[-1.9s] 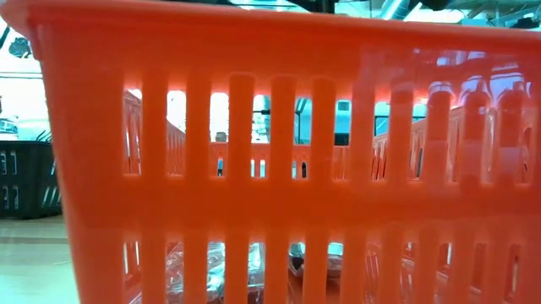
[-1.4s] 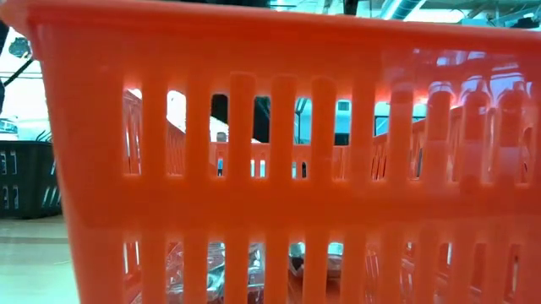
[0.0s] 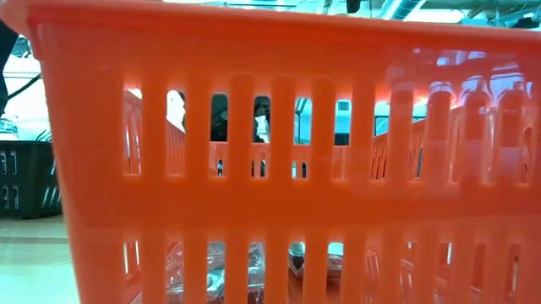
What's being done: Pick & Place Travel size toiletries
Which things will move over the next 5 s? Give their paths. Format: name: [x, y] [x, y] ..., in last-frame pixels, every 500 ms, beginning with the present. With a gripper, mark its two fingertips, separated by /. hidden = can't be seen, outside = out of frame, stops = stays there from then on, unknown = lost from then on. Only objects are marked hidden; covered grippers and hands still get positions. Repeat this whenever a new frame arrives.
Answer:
left gripper: [275, 190]/[245, 190] [279, 190]/[249, 190] [275, 194]/[262, 194] [275, 194]/[262, 194] [275, 194]/[265, 194] [275, 187]/[266, 187] [275, 147]/[266, 147] [275, 70]/[266, 70] outside outside outside

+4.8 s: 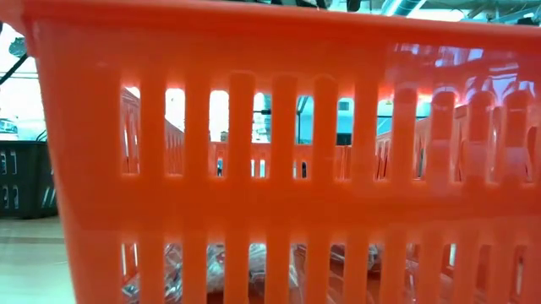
right gripper: outside outside outside [327, 76]/[364, 76] [311, 118]/[347, 120] [295, 160]/[329, 164] [307, 172]/[324, 173] [303, 125]/[312, 125] [292, 76]/[300, 76] outside outside

